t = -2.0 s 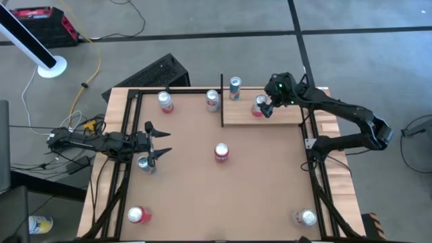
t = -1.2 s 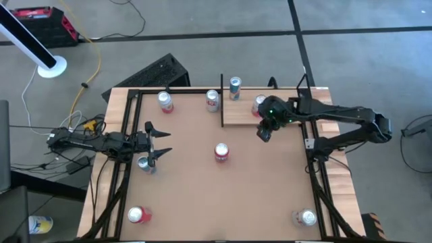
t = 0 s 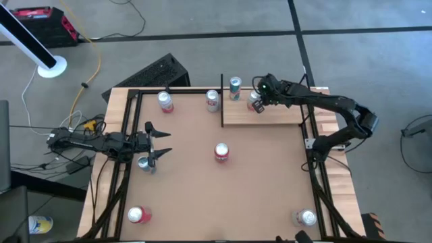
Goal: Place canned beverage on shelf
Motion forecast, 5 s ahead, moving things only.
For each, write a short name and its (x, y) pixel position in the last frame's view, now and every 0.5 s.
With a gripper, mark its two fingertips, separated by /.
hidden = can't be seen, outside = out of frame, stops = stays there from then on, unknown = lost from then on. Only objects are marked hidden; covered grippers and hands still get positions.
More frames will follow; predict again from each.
pink and white can: (254, 100) (253, 100) (252, 99) (252, 96) (252, 95) (252, 93) stops
robot's right gripper: (262, 96)/(262, 96) (261, 106)/(261, 106) (254, 109)/(254, 109) (257, 101)/(257, 101) (256, 102)/(256, 102) (255, 99)/(255, 99) (255, 95)/(255, 95) (253, 96)/(253, 96) (253, 94)/(253, 94) (254, 102)/(254, 102) (247, 128)/(247, 128)

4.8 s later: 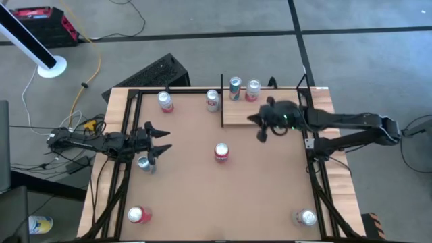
robot's left gripper: (170, 133)/(172, 145) (169, 130)/(169, 137) (171, 127)/(174, 134) (190, 118)/(197, 127) (203, 88)/(213, 96) (204, 86)/(213, 93) (212, 87)/(219, 95) (210, 88)/(217, 97) (211, 91)/(218, 99) (213, 92)/(218, 100) (208, 88)/(213, 96)
robot's right gripper: (247, 119)/(247, 118) (253, 132)/(253, 132) (265, 130)/(265, 129) (264, 120)/(265, 120) (263, 121)/(264, 120) (264, 120)/(264, 119) (265, 113)/(265, 113) stops

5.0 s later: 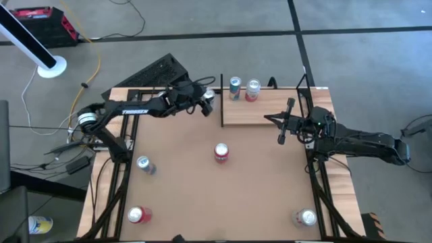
silver Diet Coke can: (209, 99) (213, 99) (220, 101) (241, 119) (258, 115) (258, 109) stops
robot's left gripper: (208, 88)/(213, 96) (208, 87)/(214, 96) (215, 88)/(220, 98) (238, 106)/(241, 116) (261, 102)/(265, 112) (259, 92)/(263, 100) (256, 94)/(260, 103) (257, 96)/(261, 105) (257, 97)/(261, 107) (255, 89)/(259, 101) (220, 95)/(227, 108)
robot's right gripper: (264, 116)/(264, 116) (264, 116)/(264, 116) (264, 116)/(264, 116) (264, 116)/(264, 116) (267, 108)/(267, 108) (272, 105)/(272, 105) (272, 106)/(272, 105) (271, 106)/(272, 106) (271, 107)/(271, 106) (271, 107)/(271, 107) (257, 112)/(257, 112)

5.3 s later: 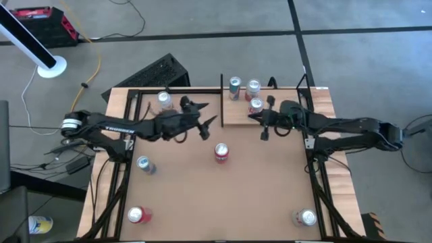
silver Diet Coke can: (255, 109) (255, 109) (260, 104) (262, 102) (265, 100) (267, 98) (270, 95) (272, 93) stops
robot's right gripper: (248, 116)/(248, 115) (246, 107)/(246, 107) (255, 102)/(256, 102) (252, 101)/(252, 101) (254, 94)/(254, 94) (258, 92)/(258, 92) (264, 91)/(265, 90) (264, 91)/(264, 91) (262, 93)/(262, 93) (264, 93)/(264, 93) (269, 91)/(270, 91)

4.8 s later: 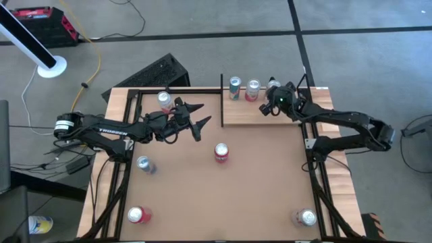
slim blue and silver can: (146, 165) (146, 165) (146, 165) (146, 165) (146, 165) (146, 165) (146, 165) (146, 165) (146, 165) (146, 165) (158, 163)
robot's left gripper: (204, 104)/(211, 115) (204, 104)/(211, 115) (204, 104)/(211, 115) (203, 106)/(209, 117) (183, 129)/(185, 140) (158, 152)/(162, 162) (149, 159)/(153, 170) (149, 156)/(152, 167) (143, 156)/(147, 167) (142, 157)/(146, 168) (149, 157)/(152, 166)
robot's right gripper: (268, 92)/(269, 91) (269, 91)/(270, 91) (270, 91)/(270, 90) (260, 101)/(260, 100) (256, 106)/(256, 106) stops

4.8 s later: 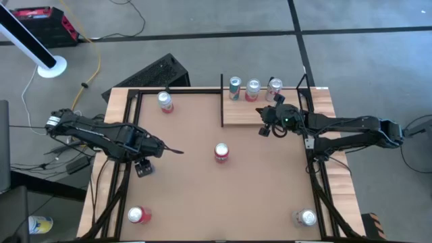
slim blue and silver can: (146, 165) (171, 161) (203, 158) (227, 142) (225, 127) (218, 127) (211, 130) (204, 134) stops
robot's left gripper: (143, 158)/(146, 167) (161, 152)/(164, 161) (200, 146)/(199, 157) (228, 132)/(225, 143) (221, 112)/(220, 122) (214, 119)/(213, 128) (209, 119)/(209, 128) (203, 124)/(202, 133) (203, 123)/(203, 134) (203, 119)/(205, 132) (201, 108)/(203, 121)

